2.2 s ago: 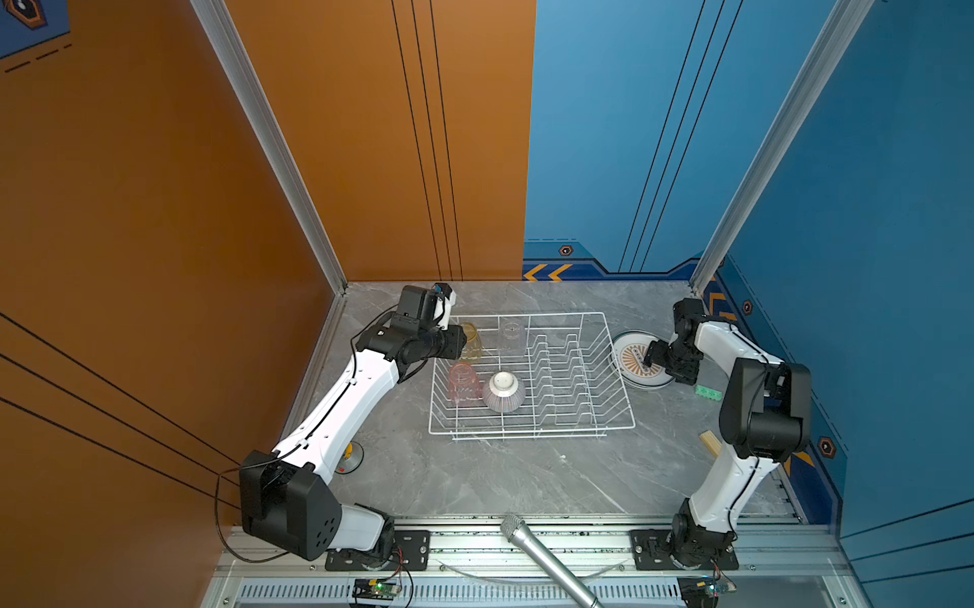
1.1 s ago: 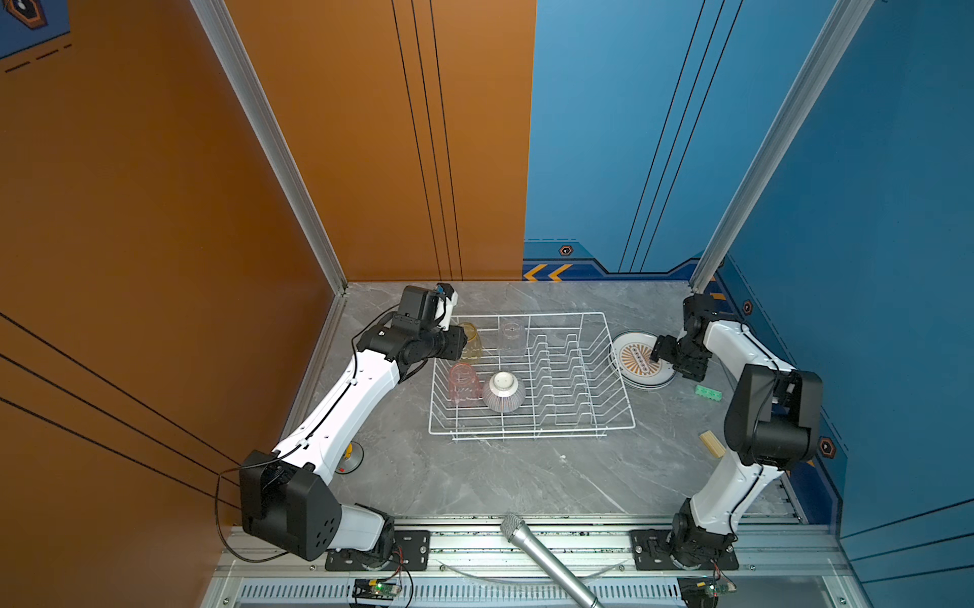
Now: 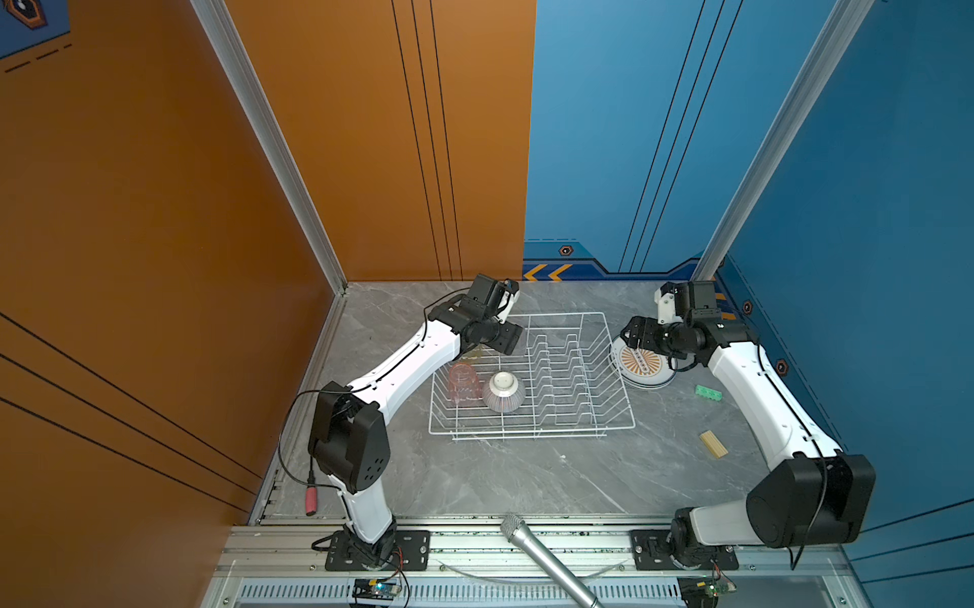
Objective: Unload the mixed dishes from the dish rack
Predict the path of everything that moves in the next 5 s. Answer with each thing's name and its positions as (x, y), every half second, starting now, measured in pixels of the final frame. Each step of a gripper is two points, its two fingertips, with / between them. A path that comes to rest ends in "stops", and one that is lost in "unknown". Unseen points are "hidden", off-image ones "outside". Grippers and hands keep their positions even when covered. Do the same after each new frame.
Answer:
clear glass: hidden hidden hidden hidden hidden hidden hidden hidden (532, 312) (542, 297) (549, 282)
robot's left gripper: (492, 326)/(518, 339) (500, 321)/(529, 336) (505, 319)/(534, 334) (501, 325)/(530, 338) (499, 329)/(526, 339) (503, 332)/(524, 340) (502, 332)/(524, 340) (503, 321)/(525, 328) (515, 306)/(537, 308) (528, 293)/(545, 292) (536, 284)/(550, 281)
robot's right gripper: (624, 334)/(656, 342) (622, 334)/(653, 342) (618, 338)/(648, 345) (617, 337)/(648, 345) (617, 338)/(648, 346) (617, 339)/(647, 347) (608, 335)/(635, 343) (595, 331)/(612, 340) (582, 327)/(587, 333) (571, 306)/(568, 312) (563, 296)/(559, 300)

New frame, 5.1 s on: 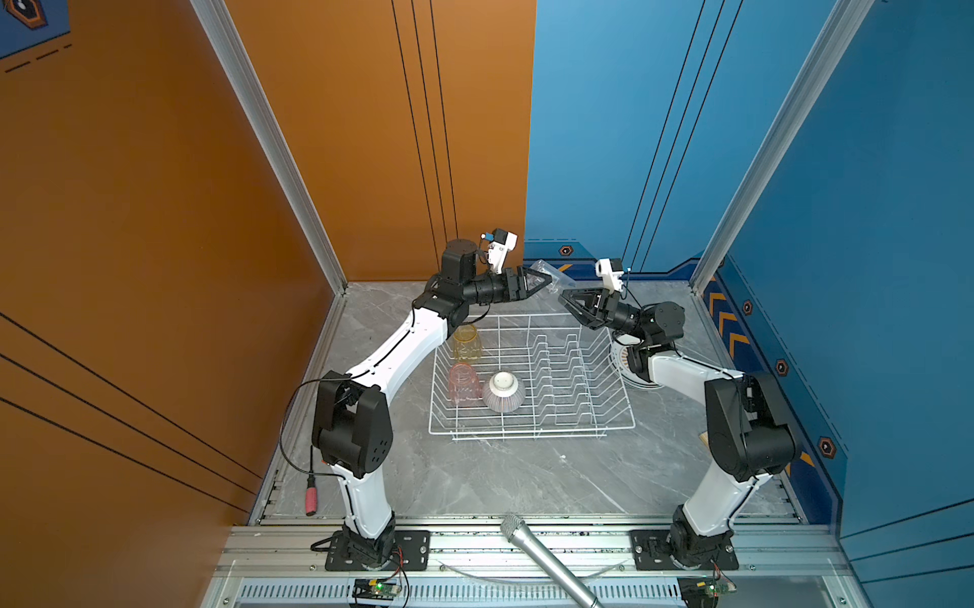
robot's left gripper: (537, 283)/(551, 280) (544, 283)/(556, 279) (543, 284)/(555, 280) (529, 278)/(546, 277) (496, 291)/(521, 294) (460, 310)/(491, 316) (456, 311)/(487, 317) (459, 321)/(491, 328) (466, 321)/(497, 329) stops
robot's right gripper: (563, 294)/(559, 298) (561, 285)/(560, 286) (562, 285)/(562, 285) (564, 285)/(564, 286) (572, 290)/(573, 290) (595, 405)/(596, 404) (601, 478)/(602, 477) (588, 472)/(589, 471) stops

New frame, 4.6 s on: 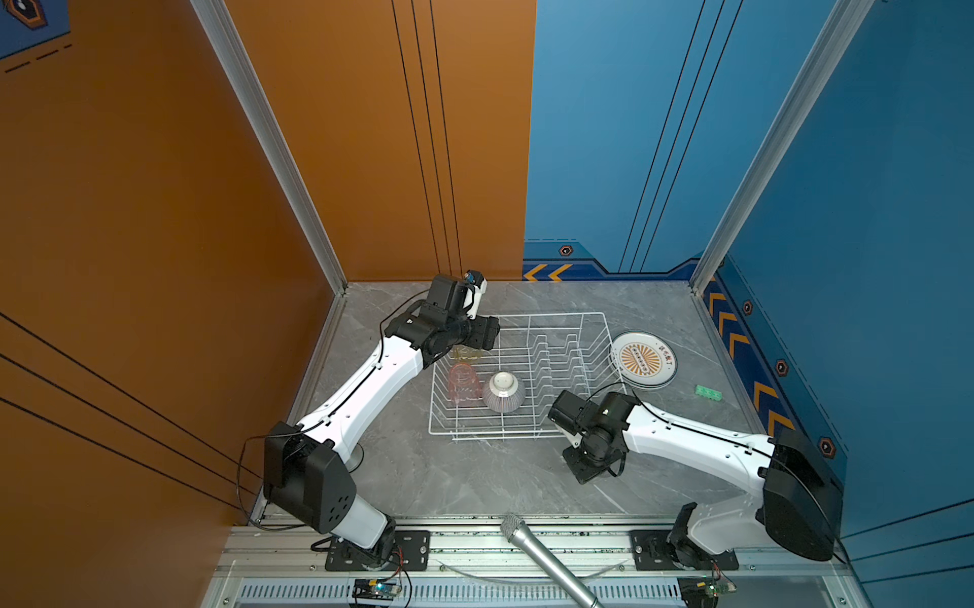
yellow translucent cup: (467, 340) (467, 340) (467, 340) (467, 340) (467, 340) (467, 340) (467, 340) (467, 340) (469, 340) (483, 334) (496, 328)
robot's left gripper: (468, 321)/(499, 330) (468, 323)/(499, 332) (468, 324)/(498, 333) (460, 331)/(495, 342) (453, 332)/(487, 341) (452, 333)/(485, 340) (453, 336)/(483, 343) (456, 336)/(480, 342) (457, 337)/(481, 342) (463, 329)/(487, 334) (476, 321)/(499, 324)
robot's right gripper: (583, 472)/(584, 471) (581, 470)/(582, 469) (575, 471)/(588, 462) (561, 449)/(586, 433) (564, 417)/(591, 406) (568, 408)/(595, 400) (569, 406)/(596, 399) (570, 405)/(597, 399) (567, 402)/(593, 397) (560, 384)/(581, 384) (552, 363)/(561, 365)

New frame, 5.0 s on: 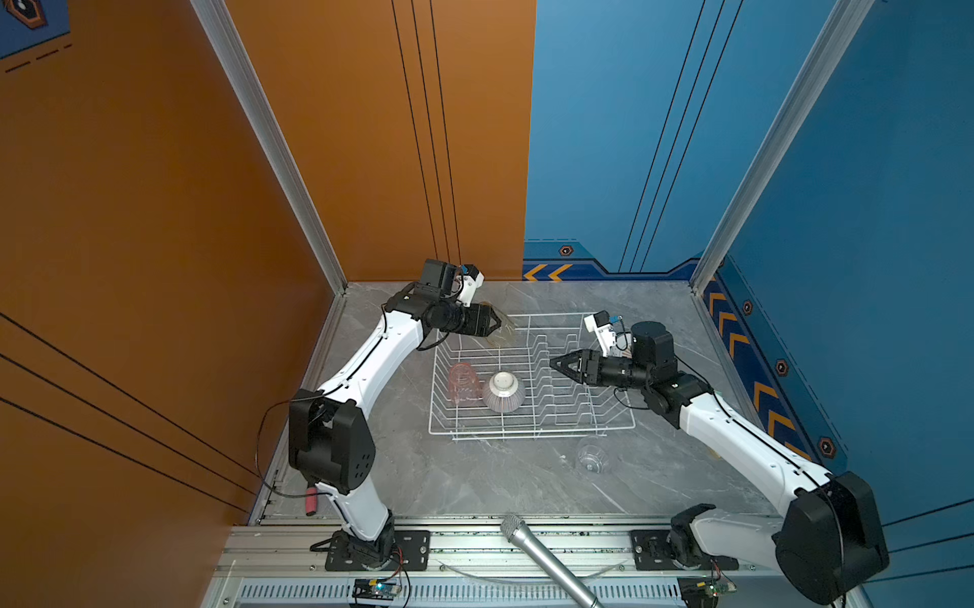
yellow translucent cup: (496, 328) (512, 322) (527, 316) (540, 312) (545, 312) (546, 313) (544, 340) (540, 392) hidden hidden hidden
robot's left gripper: (476, 321)/(499, 324) (496, 317)/(515, 318) (520, 313)/(533, 313) (531, 312)/(543, 313) (536, 311)/(546, 311) (534, 314)/(544, 314) (518, 309)/(536, 314) (453, 335)/(487, 340) (436, 339)/(472, 344) stops
robot's right gripper: (552, 363)/(561, 365) (548, 345)/(553, 348) (546, 334)/(550, 337) (548, 317)/(550, 318) (552, 311)/(552, 312) (552, 313)/(552, 313) (555, 319)/(555, 319) (536, 411)/(537, 410) (539, 471)/(539, 470) stops

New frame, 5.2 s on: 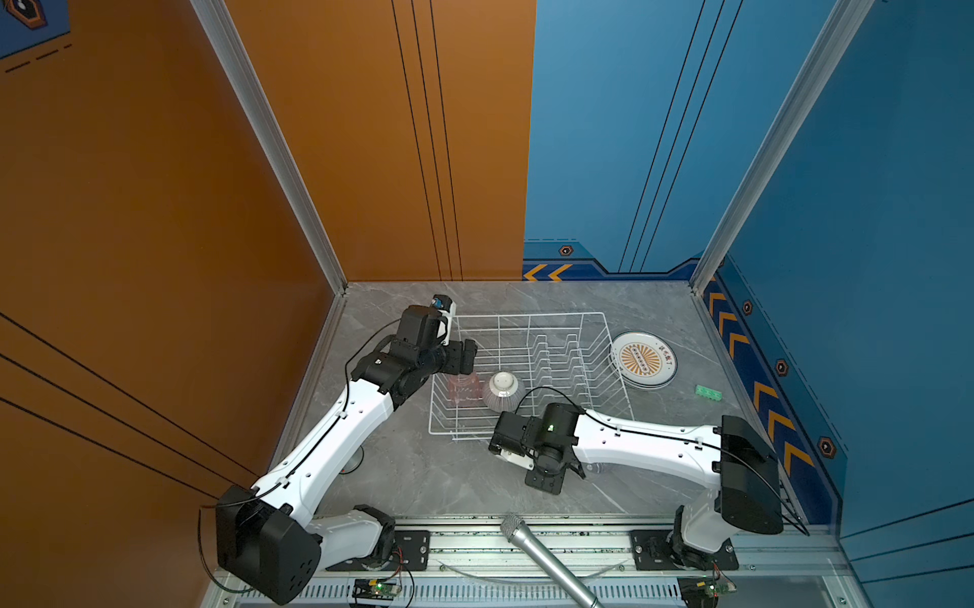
robot's left gripper: (440, 344)/(476, 350) (441, 345)/(477, 350) (442, 346)/(477, 352) (443, 346)/(479, 352) (443, 348)/(478, 354) (444, 353)/(482, 361) (442, 365)/(480, 374) (444, 372)/(481, 382) stops
robot's right gripper: (545, 474)/(546, 473) (546, 473)/(547, 472) (545, 472)/(545, 471) (545, 472)/(546, 471) (542, 474)/(545, 463) (538, 469)/(547, 442) (541, 434)/(559, 406) (547, 407)/(569, 389) stops

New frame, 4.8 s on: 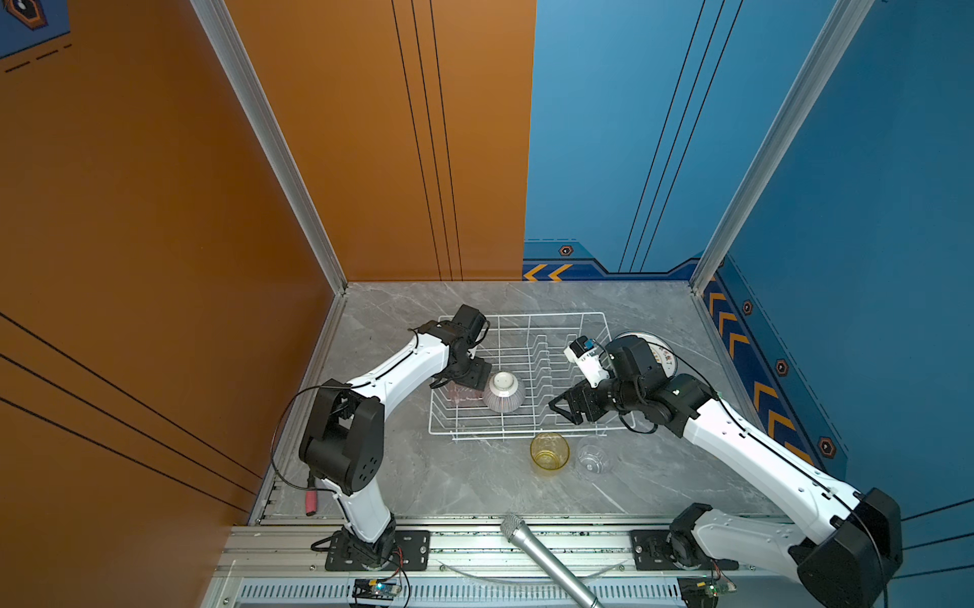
pink translucent cup: (463, 382) (464, 382) (465, 382) (466, 382) (466, 382) (466, 381) (471, 377) (484, 368) (506, 353) (520, 343) (530, 337)
robot's left gripper: (450, 374)/(482, 383) (452, 377)/(479, 385) (455, 376)/(482, 384) (456, 376)/(482, 384) (456, 376)/(482, 384) (457, 377)/(483, 385) (459, 367)/(485, 375) (467, 356)/(493, 363) (488, 342)/(511, 347) (505, 335)/(523, 339) (518, 334)/(534, 337)
robot's right gripper: (552, 404)/(576, 389) (555, 405)/(579, 391) (557, 404)/(581, 390) (556, 402)/(580, 389) (556, 401)/(580, 388) (557, 401)/(581, 388) (553, 400)/(576, 389) (542, 391)/(556, 383) (536, 380)/(543, 375) (538, 361)/(542, 357) (536, 351)/(538, 347)

